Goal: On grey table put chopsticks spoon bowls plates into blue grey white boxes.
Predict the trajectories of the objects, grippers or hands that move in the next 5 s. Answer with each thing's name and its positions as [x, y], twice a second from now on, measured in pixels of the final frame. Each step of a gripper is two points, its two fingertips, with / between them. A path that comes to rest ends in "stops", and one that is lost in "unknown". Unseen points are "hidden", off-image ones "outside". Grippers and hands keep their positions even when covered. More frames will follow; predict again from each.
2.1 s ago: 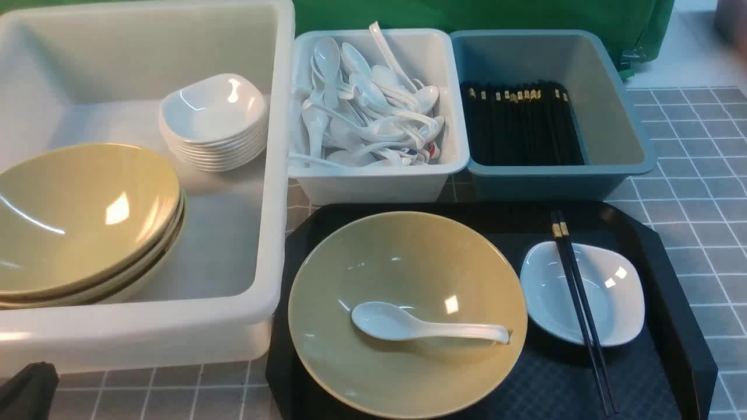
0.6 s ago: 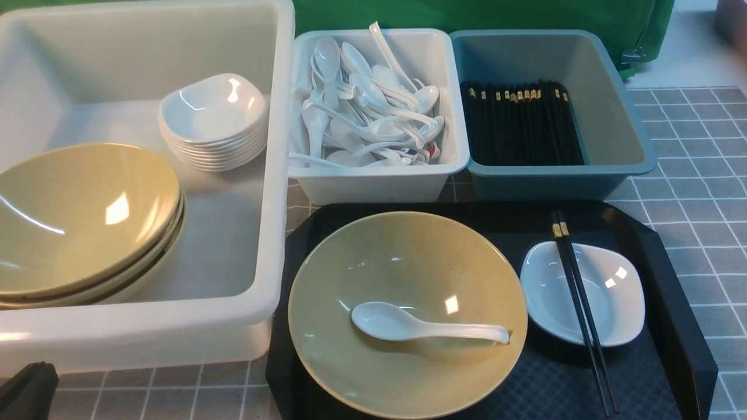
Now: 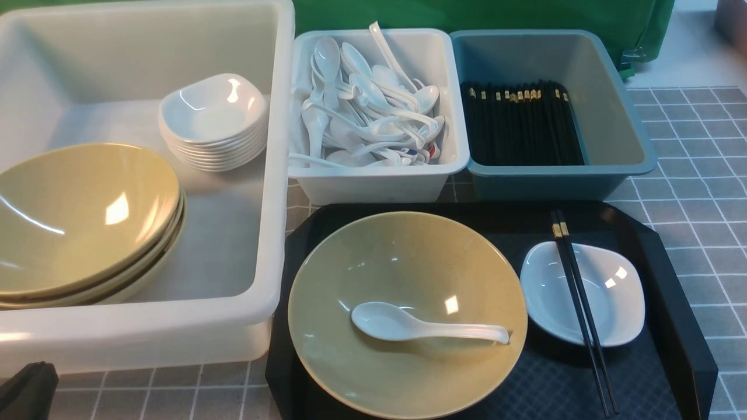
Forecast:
pair of black chopsticks: [584, 313] [584, 313] [584, 313] [584, 313] [584, 313] [584, 313] [584, 313] [582, 313] [593, 306] [610, 261] [587, 148]
robot's left gripper: [44, 375]/[44, 375] [73, 356]/[74, 356] [81, 340]/[81, 340] [55, 263]/[56, 263] [145, 292]/[145, 292] [329, 269]/[329, 270] [325, 281]/[325, 282] [323, 284]/[323, 284] [323, 284]/[323, 284] [348, 255]/[348, 256] [437, 149]/[438, 149]
robot's right gripper: outside outside outside outside [701, 274]/[704, 272] [614, 279]/[624, 274] [562, 279]/[605, 265] [548, 300]/[587, 288] [562, 295]/[575, 291] [585, 253]/[598, 248] [557, 86]/[570, 83]

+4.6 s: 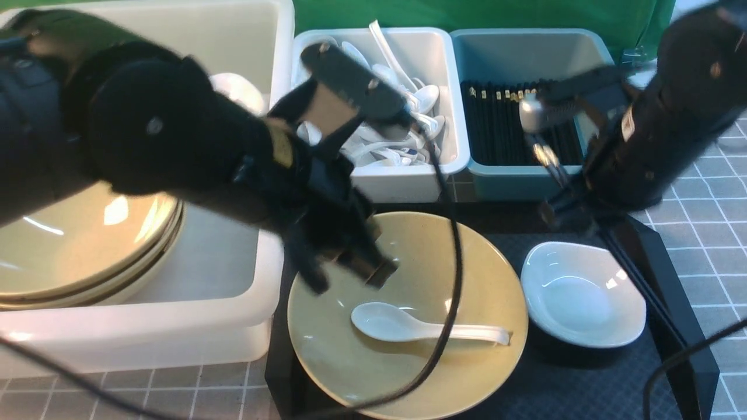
pair of black chopsticks: [612, 245] [581, 124] [555, 88] [532, 125] [529, 126] [529, 126] [529, 126] hidden [529, 126] stops
white soup spoon: [427, 325] [427, 325] [427, 325] [427, 325] [427, 325] [427, 325] [424, 319] [409, 235] [390, 68] [400, 100] [403, 104]
robot's left gripper: [366, 233]/[367, 233] [447, 133]/[447, 134] [444, 148]/[444, 148] [418, 156]/[418, 156] [265, 263]/[265, 263] [282, 322]/[282, 322] [279, 336]/[279, 336] [288, 305]/[288, 305] [219, 115]/[219, 115] [262, 129]/[263, 129] [282, 78]/[300, 85]
robot's right gripper: [579, 229]/[593, 224] [557, 61]/[570, 58] [538, 69]/[550, 69] [526, 109]/[559, 100] [429, 132]/[456, 106] [447, 338]/[456, 298] [448, 361]/[454, 325] [423, 284]/[427, 272] [407, 58]/[418, 51] [390, 83]/[428, 64] [465, 28]/[496, 6]

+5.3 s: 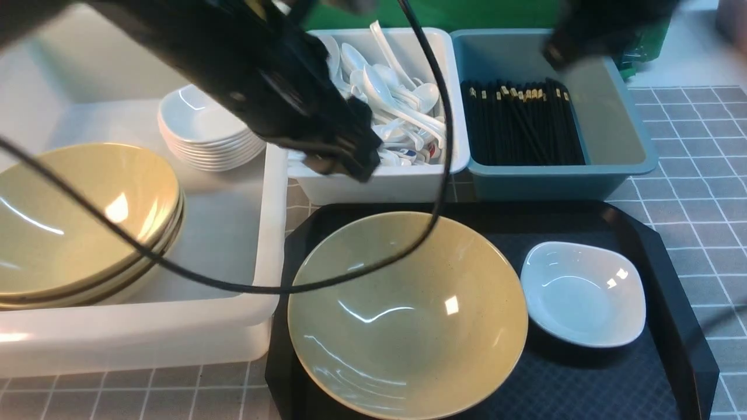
large beige bowl: [407, 314] [407, 314] [419, 313] [369, 187] [120, 111] [72, 158] [68, 195] [65, 208] stops
robot's left gripper: [335, 148]/[365, 166] [349, 213]/[372, 231] [357, 245]/[367, 252] [326, 131]/[327, 131] outside outside outside outside [274, 218]/[328, 236] [497, 242]/[546, 265] [522, 265]/[558, 281]
robot's right gripper: [553, 65]/[567, 54] [700, 253]/[709, 242] [709, 254]/[719, 243] [662, 211]/[664, 207] [466, 220]/[467, 216] [463, 231]/[464, 227] [463, 231]/[464, 227] [471, 241]/[472, 237] [629, 252]/[632, 247] outside outside

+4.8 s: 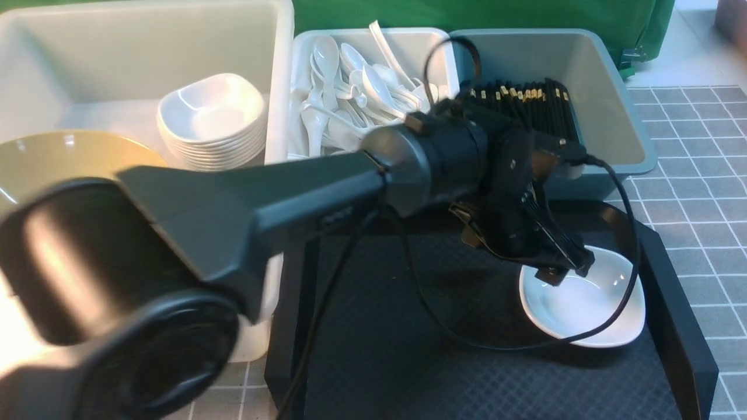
small white dish: [582, 294] [592, 299] [358, 133] [173, 49] [202, 78] [215, 98] [213, 103] stops
robot's left gripper: [516, 254]/[560, 274] [554, 255]/[557, 257] [416, 26]/[417, 27] [124, 20]/[125, 20] [161, 69]/[162, 69] [173, 98]/[206, 97] [110, 31]/[159, 33] outside outside outside [6, 343]/[6, 343]
robot's right gripper: outside outside [615, 264]/[619, 259] [431, 173]/[434, 168] [388, 168]/[391, 163] [378, 172]/[380, 167] [417, 183]/[419, 179] [501, 138]/[506, 131] [608, 163]/[614, 153] [724, 172]/[732, 158] [725, 171]/[733, 157]

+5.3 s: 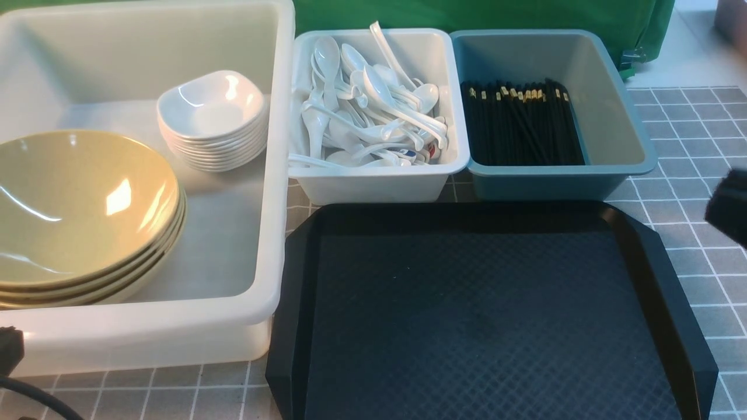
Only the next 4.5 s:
robot's left gripper: [6, 343]/[6, 343] [6, 343]/[6, 343] [7, 344]/[7, 344] [7, 344]/[7, 344] [11, 346]/[11, 346] [4, 335]/[4, 335] [29, 375]/[29, 375] stops
robot's right gripper: [723, 199]/[727, 193] outside outside outside stops

